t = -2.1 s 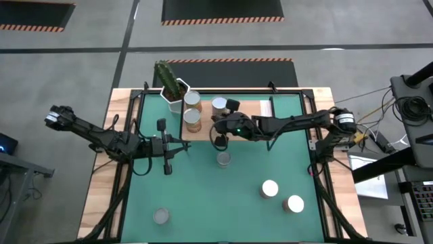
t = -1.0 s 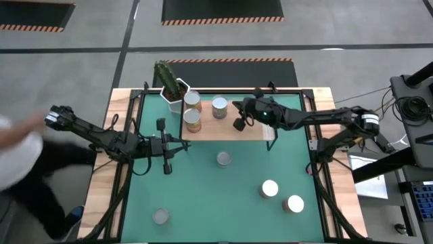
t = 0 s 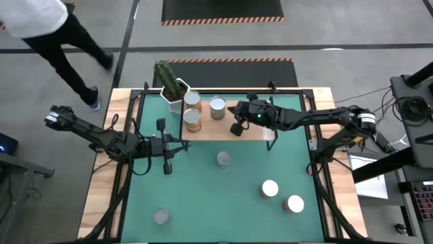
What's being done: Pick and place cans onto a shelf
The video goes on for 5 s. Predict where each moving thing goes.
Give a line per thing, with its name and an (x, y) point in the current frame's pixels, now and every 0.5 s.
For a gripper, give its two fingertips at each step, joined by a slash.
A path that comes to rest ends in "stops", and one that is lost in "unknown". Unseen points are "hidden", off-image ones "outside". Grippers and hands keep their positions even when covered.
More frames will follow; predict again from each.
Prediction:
green-labelled tin can: (218, 108) (218, 109) (217, 109) (216, 108) (216, 108) (217, 106) (218, 104) (218, 102) stops
robot's right gripper: (228, 107)/(228, 107) (225, 99)/(225, 99) (213, 97)/(213, 97) (215, 93)/(215, 93) (215, 94)/(215, 94) (213, 111)/(213, 111) (218, 108)/(218, 108) (220, 107)/(220, 107) (221, 105)/(221, 105) (222, 120)/(222, 120) (227, 154)/(227, 154)

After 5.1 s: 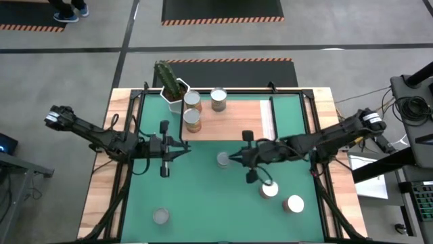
robot's left gripper: (191, 147)/(191, 150) (205, 168)/(205, 170) (218, 176)/(218, 178) (219, 177)/(219, 180) (213, 179)/(213, 181) (209, 178)/(208, 180) (208, 181)/(207, 184) (204, 186)/(203, 191) (200, 186)/(199, 191) (192, 170)/(192, 175) (192, 169)/(192, 175)
robot's right gripper: (228, 157)/(228, 157) (238, 158)/(238, 158) (239, 159)/(239, 159) (240, 159)/(240, 159) (240, 158)/(240, 158) (240, 160)/(240, 159) (246, 182)/(245, 169) (268, 187)/(269, 173) (268, 189)/(270, 175) (265, 184)/(268, 170) (265, 188)/(269, 170)

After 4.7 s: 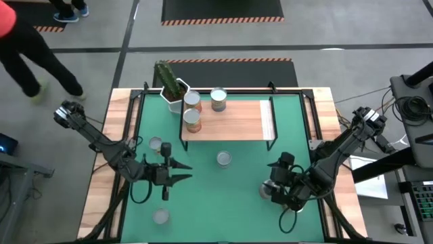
robot's right gripper: (263, 184)/(267, 167) (265, 189)/(269, 172) (266, 189)/(270, 172) (269, 194)/(272, 177) (267, 198)/(269, 181) (267, 198)/(269, 180) (265, 201)/(267, 183) (271, 208)/(272, 189) (270, 202)/(272, 184) (271, 199)/(274, 182) (269, 199)/(272, 184)

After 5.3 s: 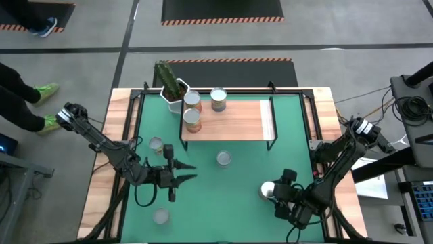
red-labelled tin can: (267, 190) (258, 179) (237, 152) (224, 135) (220, 131) (215, 126) (213, 124) stops
robot's left gripper: (196, 168)/(196, 174) (186, 142)/(188, 148) (184, 137)/(187, 142) stops
robot's right gripper: (269, 198)/(272, 185) (262, 189)/(265, 175) (239, 154)/(242, 139) (218, 134)/(220, 120) (213, 127)/(216, 114) (213, 128)/(216, 114) (212, 129)/(215, 115) (212, 129)/(215, 112) (209, 117)/(213, 99) (219, 90)/(221, 85) (220, 90)/(220, 90)

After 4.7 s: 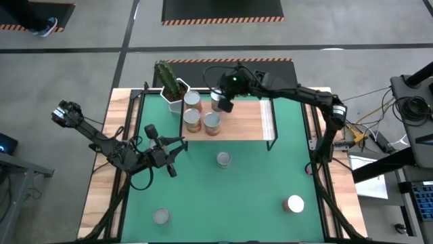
green-labelled tin can: (219, 100) (220, 100) (228, 102) (239, 106) stops
robot's left gripper: (185, 138)/(187, 143) (185, 138)/(187, 143) (185, 138)/(187, 143) (185, 138)/(187, 143) (185, 138)/(187, 143) (197, 162)/(197, 168) (203, 170)/(203, 175) (195, 173)/(196, 178) (183, 182)/(184, 187) (194, 189)/(194, 194) (206, 166)/(207, 171)
robot's right gripper: (219, 89)/(219, 88) (222, 92)/(222, 92) (230, 96)/(230, 95) (242, 96)/(242, 96) (240, 111)/(240, 111) (241, 134)/(241, 134) (249, 136)/(249, 136) (250, 139)/(250, 138) (252, 139)/(252, 139) (259, 154)/(259, 154) (263, 168)/(263, 168)

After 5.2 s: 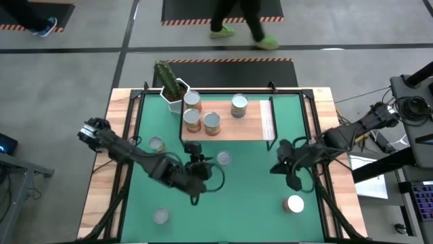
robot's left gripper: (212, 158)/(213, 162) (218, 138)/(219, 140) (217, 133)/(217, 133) (217, 131)/(217, 131) (223, 149)/(223, 149) (225, 161)/(225, 161) stops
robot's right gripper: (270, 173)/(270, 172) (281, 181)/(281, 181) (280, 182)/(280, 182) (280, 182)/(280, 181) (286, 183)/(286, 182) (284, 190)/(288, 180) (289, 196)/(297, 183) (290, 207)/(301, 195) (289, 207)/(301, 195) stops

